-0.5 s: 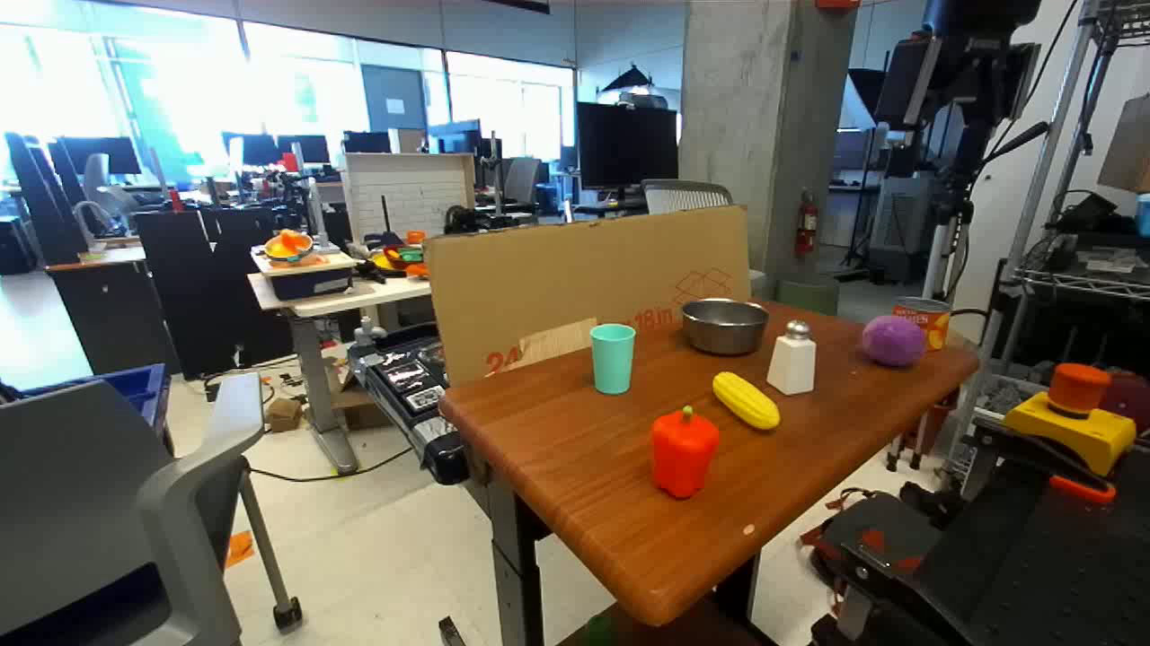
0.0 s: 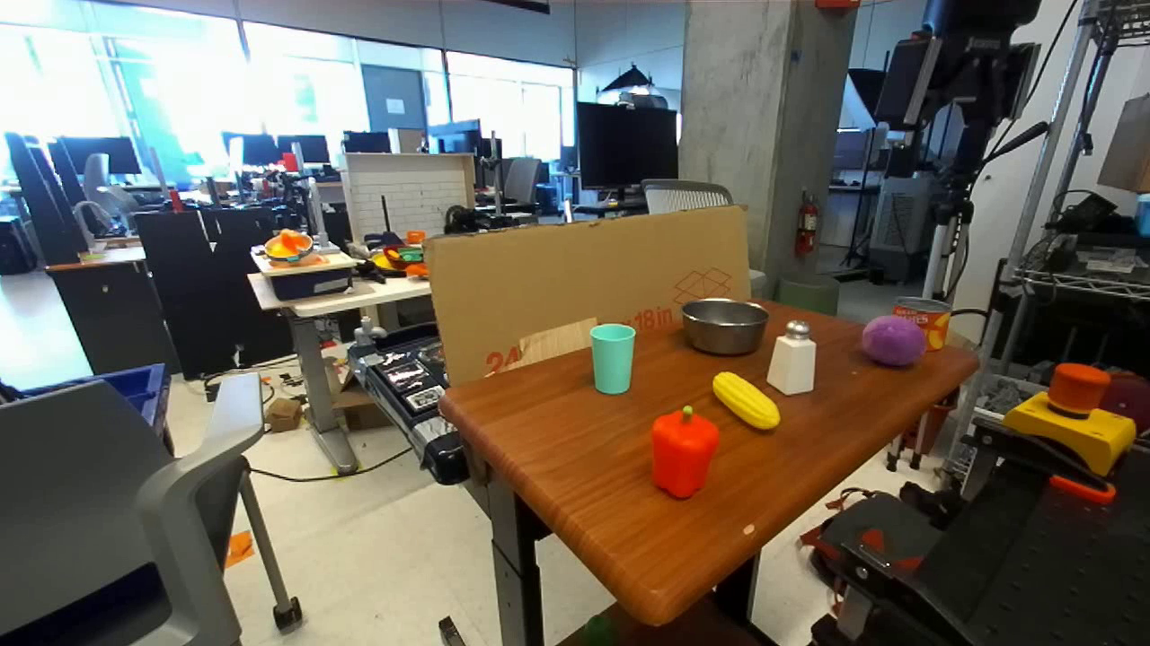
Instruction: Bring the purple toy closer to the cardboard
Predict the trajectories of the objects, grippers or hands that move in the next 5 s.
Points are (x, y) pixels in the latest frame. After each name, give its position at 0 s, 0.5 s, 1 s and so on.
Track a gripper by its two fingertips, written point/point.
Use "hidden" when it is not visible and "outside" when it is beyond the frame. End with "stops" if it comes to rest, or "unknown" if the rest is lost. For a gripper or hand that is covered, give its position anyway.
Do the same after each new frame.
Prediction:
purple plush ball: (893, 341) (893, 341) (893, 341) (893, 341) (893, 341) (894, 339) (883, 314) (853, 257) (813, 243) (782, 273) (769, 288)
gripper: (964, 169)/(902, 177) (970, 177)/(910, 192) (964, 225)/(911, 250) (920, 268)/(878, 298) (897, 302)/(862, 337) (912, 323)/(890, 352) (894, 317)/(885, 327) (861, 245)/(853, 249) (822, 236)/(814, 240) (784, 265)/(777, 269) (779, 293)/(773, 298)

